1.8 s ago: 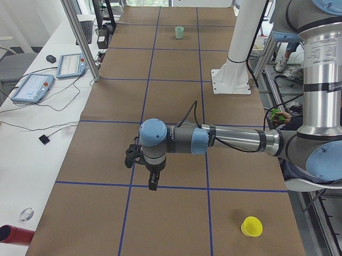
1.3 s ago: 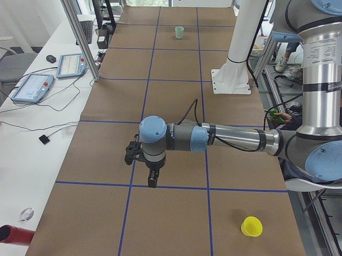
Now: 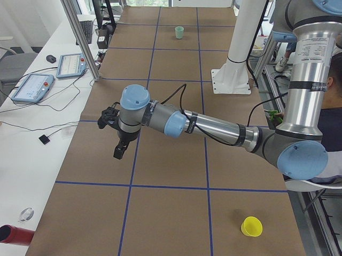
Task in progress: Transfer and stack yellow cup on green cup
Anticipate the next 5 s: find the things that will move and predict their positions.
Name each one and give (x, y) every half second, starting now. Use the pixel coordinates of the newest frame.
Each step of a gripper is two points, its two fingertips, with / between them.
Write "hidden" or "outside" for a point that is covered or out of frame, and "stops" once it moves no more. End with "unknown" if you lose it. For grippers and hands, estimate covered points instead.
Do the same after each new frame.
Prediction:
robot's left gripper: (120, 157)/(130, 141) (116, 150)/(127, 135) (116, 145)/(123, 129) (122, 149)/(121, 135) (138, 179)/(128, 167) (167, 199)/(149, 195) (197, 215)/(175, 220) (219, 230)/(199, 243) (240, 225)/(227, 245) (240, 207)/(232, 226) (239, 202)/(232, 221)

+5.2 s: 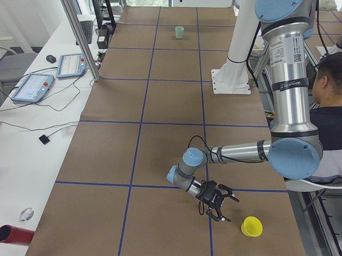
yellow cup: (252, 227) (252, 227) (252, 227) (252, 227) (252, 228) (253, 230) (254, 233) (255, 235) (258, 240) (260, 243) hidden
robot's left gripper: (239, 202)/(231, 221) (240, 211)/(232, 229) (245, 214)/(239, 233) (249, 215)/(245, 235) (253, 219)/(250, 240) (254, 221)/(252, 242) (257, 224)/(255, 246) (259, 228)/(257, 246) (262, 234)/(259, 250) (273, 241)/outside outside

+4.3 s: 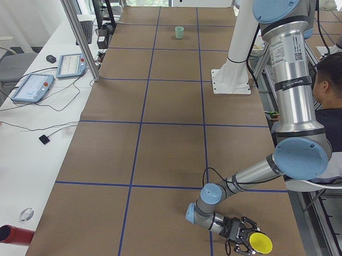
yellow cup: (260, 243) hidden hidden hidden (172, 251) (164, 221) (154, 184) (152, 151) (156, 122) (159, 94) (159, 77)
robot's left gripper: (268, 238)/(264, 255) (279, 252)/outside outside outside outside (156, 240)/(146, 227) (146, 196)/(146, 182) (148, 151)/(155, 141) (152, 113)/(162, 106) (156, 94)/(166, 89) (157, 82)/(166, 77)
robot's right gripper: (181, 4)/outside (181, 4)/outside (180, 4)/outside (180, 4)/outside (180, 4)/outside (179, 3)/outside (178, 4)/outside (176, 2)/outside (174, 0)/outside (169, 1)/outside (161, 7)/(158, 5)

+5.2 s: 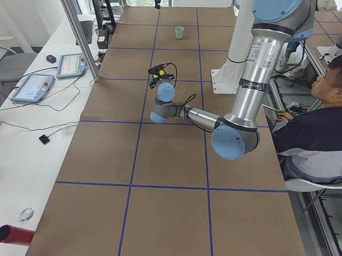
yellow cup: (159, 73) (157, 69) (156, 65) (161, 64) (164, 63) (164, 63) (164, 63) (164, 63) (164, 63) (164, 63) (161, 61)
robot's left gripper: (156, 80)/(166, 76) (150, 75)/(160, 72) (150, 70)/(160, 69) (157, 68)/(167, 67) (159, 67)/(168, 65) (159, 66)/(169, 65) (159, 66)/(169, 65) (159, 66)/(169, 64) (160, 65)/(169, 64) (161, 66)/(171, 64) (161, 67)/(174, 66)
robot's right gripper: (159, 10)/(157, 9) (160, 26)/(159, 25) (164, 42)/(164, 40) (163, 52)/(164, 49) (160, 56)/(162, 53) (160, 59)/(162, 55) (162, 62)/(164, 58) (163, 64)/(164, 60) (164, 65)/(164, 62) (164, 64)/(164, 64) (161, 62)/(161, 62)

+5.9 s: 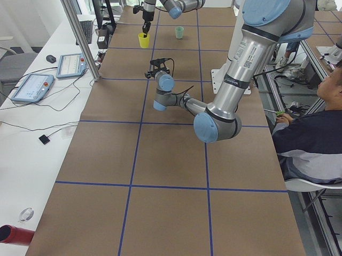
yellow cup: (144, 41) (146, 34) (150, 27) (155, 20) (160, 13) (165, 12) (171, 17) (175, 21) (177, 25) (179, 29) (180, 31)
robot's left gripper: (150, 72)/(162, 69) (130, 83)/(143, 79) (114, 104)/(127, 98) (114, 134)/(127, 125) (128, 163)/(137, 149) (145, 180)/(150, 164) (149, 179)/(154, 162) stops
robot's right gripper: (146, 40)/(146, 40) (147, 32)/(147, 32) (151, 27)/(151, 27) (155, 19)/(155, 19) (159, 12)/(159, 11) (165, 10)/(165, 10) (171, 15)/(171, 15) (176, 21)/(176, 20) (178, 23)/(178, 23) stops

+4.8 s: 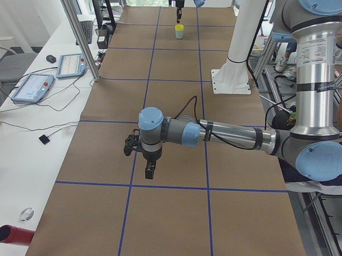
robot's left gripper: (151, 177)/(155, 160) (152, 178)/(156, 161) (153, 179)/(157, 162) (155, 180)/(158, 163) (159, 178)/(161, 160) (160, 183)/(163, 164) (162, 187)/(165, 168) (162, 189)/(165, 169) (163, 189)/(166, 170) stops
robot's right gripper: (178, 25)/(178, 24) (178, 24)/(177, 20) (174, 14)/(173, 9) (176, 5)/(175, 0) (178, 5)/(178, 1) stops

